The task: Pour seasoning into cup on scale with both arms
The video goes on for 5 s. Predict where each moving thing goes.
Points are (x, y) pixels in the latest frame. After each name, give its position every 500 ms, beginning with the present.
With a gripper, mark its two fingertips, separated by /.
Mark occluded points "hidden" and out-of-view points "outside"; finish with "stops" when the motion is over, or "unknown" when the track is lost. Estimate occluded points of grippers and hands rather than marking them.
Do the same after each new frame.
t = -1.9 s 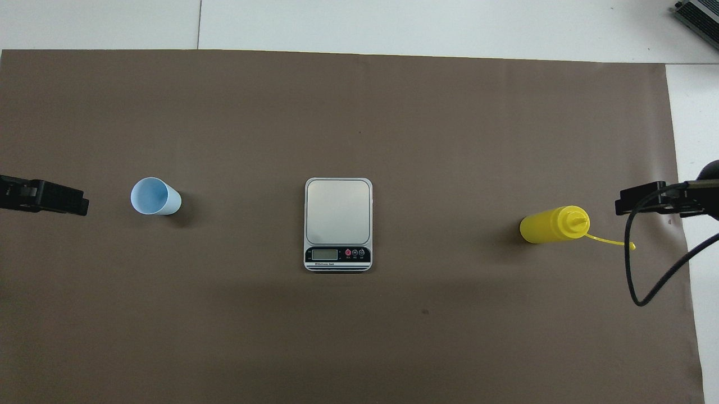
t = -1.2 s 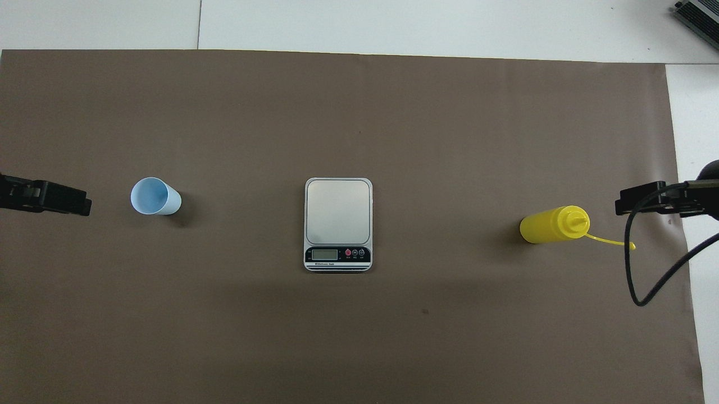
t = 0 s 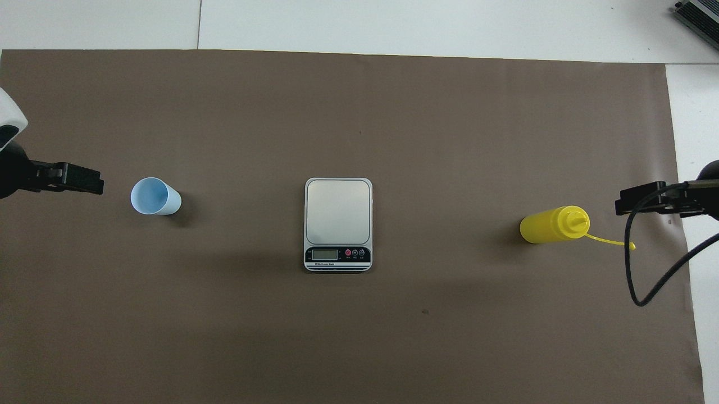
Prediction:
light blue cup: (155, 196) (155, 196) (155, 196) (155, 196) (156, 196) (145, 181) (193, 162) (291, 171) (330, 185) (339, 198) (339, 203)
robot's left gripper: (94, 186)/(35, 184) (123, 175)/(73, 180) (146, 186)/(103, 200) (158, 199)/(118, 213) (149, 204)/(134, 210) (130, 188)/(128, 189) (167, 166)/(166, 167) (284, 177)/(283, 178) (322, 193)/(321, 193) (322, 203)/(320, 204) (323, 207)/(321, 208)

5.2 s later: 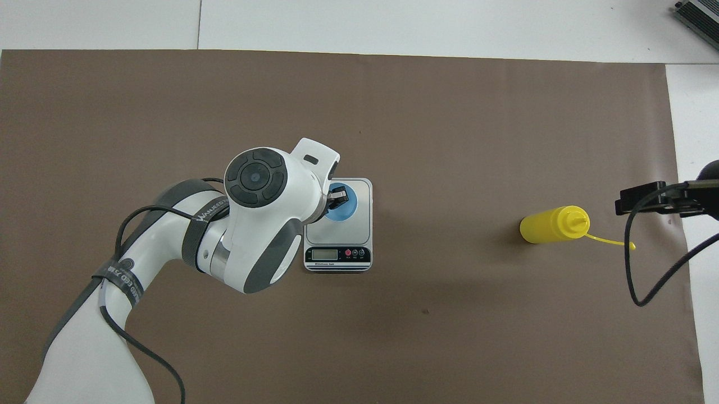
robot's left gripper: (324, 206)/(321, 207) (325, 205)/(319, 208) (325, 181)/(290, 195) (224, 148)/(174, 166) (141, 173)/(86, 171) (123, 191)/(67, 181) (113, 190)/(56, 181) (78, 184)/(16, 179) (87, 185)/(25, 180) stops
robot's right gripper: (682, 209)/(621, 207) (682, 209)/(621, 207) (686, 210)/(625, 207) (684, 211)/(623, 209) (675, 207)/(626, 226) (675, 214)/(643, 250) (670, 230)/(648, 269) (626, 228)/(610, 266) (563, 212)/(549, 246) (550, 204)/(536, 238) (539, 201)/(529, 225)

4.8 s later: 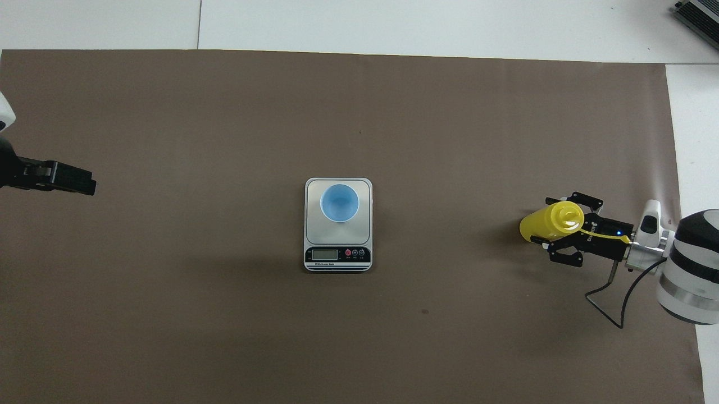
yellow squeeze bottle: (552, 222) (547, 209) (529, 184) (476, 162) (431, 155) (399, 174) (403, 179) (399, 177) (398, 175) stops
robot's right gripper: (545, 200)/(531, 235) (535, 195)/(525, 217) (515, 172)/(505, 195) (477, 157)/(467, 182) (440, 144)/(431, 169) (405, 163)/(401, 188) (405, 163)/(407, 189) (396, 162)/(404, 187) (396, 158)/(406, 183) (383, 158)/(399, 181) (386, 155)/(405, 175)

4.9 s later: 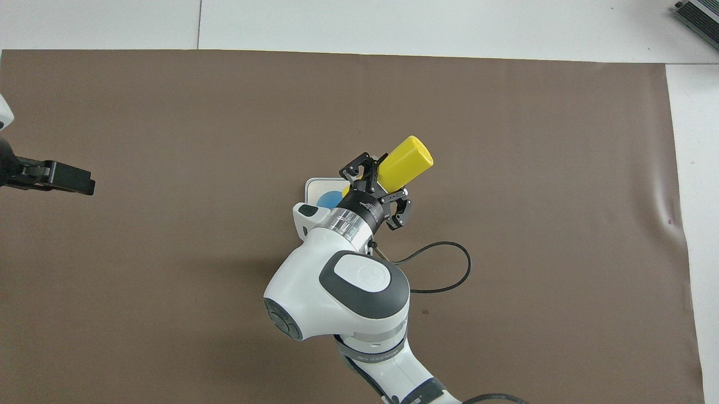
yellow squeeze bottle: (393, 172) (395, 172) (396, 172) (421, 182) (450, 191) (471, 200) (502, 204) (547, 204) (553, 212) (546, 222) (544, 224)
robot's right gripper: (385, 154)/(404, 175) (386, 156)/(406, 175) (386, 154)/(404, 174) (410, 158)/(420, 184) (451, 174)/(450, 203) (481, 188)/(471, 215) (504, 196)/(494, 222) (543, 190)/(535, 215) (542, 195)/(531, 218) (533, 209)/(522, 231) (542, 204)/(522, 240)

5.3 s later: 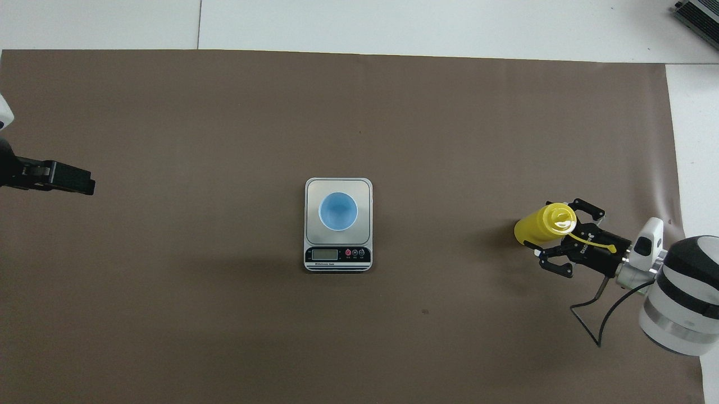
robot's right gripper: (545, 204)/(525, 240) (555, 212)/(537, 248) (576, 222)/(562, 260) (613, 209)/(598, 249) (655, 179)/(636, 223) (638, 158)/(617, 206) (639, 155)/(604, 199) (671, 160)/(613, 175) (686, 153)/(625, 160) (690, 151)/(629, 153) (693, 166)/(631, 169)

